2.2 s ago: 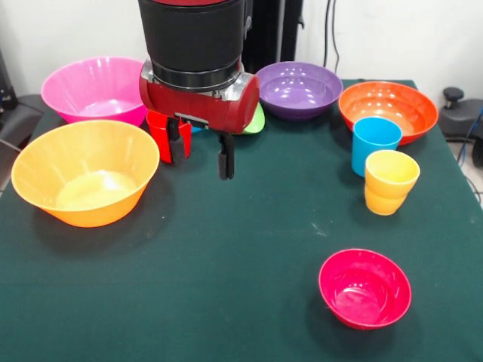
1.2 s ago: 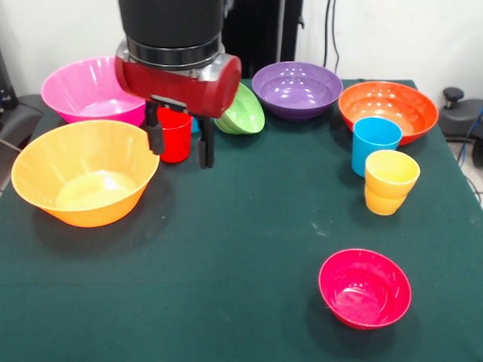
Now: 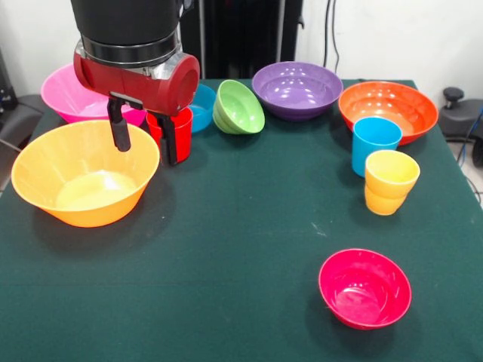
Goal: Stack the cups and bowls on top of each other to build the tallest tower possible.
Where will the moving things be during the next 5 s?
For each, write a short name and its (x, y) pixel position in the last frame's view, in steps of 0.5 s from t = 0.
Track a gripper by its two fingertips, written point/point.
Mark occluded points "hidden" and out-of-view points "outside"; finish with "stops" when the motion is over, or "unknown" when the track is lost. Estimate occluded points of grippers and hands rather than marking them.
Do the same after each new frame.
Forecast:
gripper: (163, 165)/(130, 153) (162, 165)/(129, 153) (162, 166)/(129, 154) (162, 166)/(129, 154) (148, 166)/(117, 155) (139, 168)/(109, 156) (128, 169)/(97, 157) (125, 170)/(93, 159) (132, 171)/(99, 160) stops

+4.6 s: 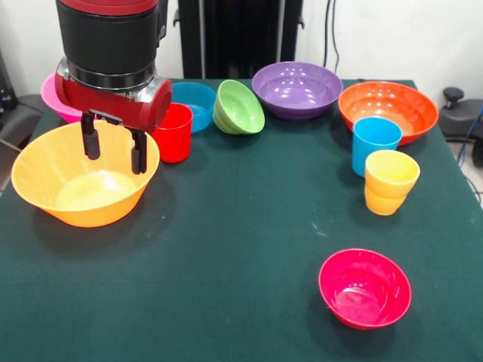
gripper: (135, 172)/(101, 161) (134, 172)/(101, 161) (136, 173)/(103, 162) (145, 174)/(112, 163) (152, 173)/(118, 162) (152, 174)/(118, 164) (151, 181)/(117, 171) (151, 185)/(117, 174) (151, 187)/(117, 177) (156, 200)/(122, 191) (162, 208)/(129, 199)

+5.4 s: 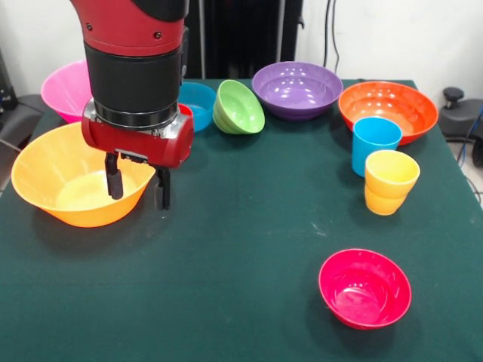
gripper: (159, 209)/(125, 200) (155, 213)/(123, 204) (165, 212)/(133, 204) (170, 208)/(139, 201) (171, 208)/(140, 200) (175, 189)/(145, 183) (171, 180)/(142, 175) (174, 179)/(145, 174) (176, 180)/(147, 175) (183, 187)/(156, 182) (188, 192)/(161, 188)

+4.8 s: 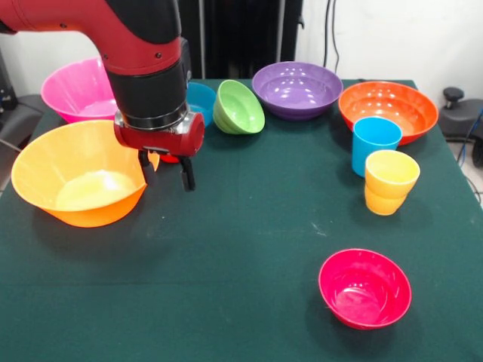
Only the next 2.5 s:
gripper: (187, 190)/(160, 186) (190, 193)/(163, 189) (192, 183)/(165, 180) (188, 171)/(161, 167) (191, 168)/(164, 165) (182, 167)/(156, 163)

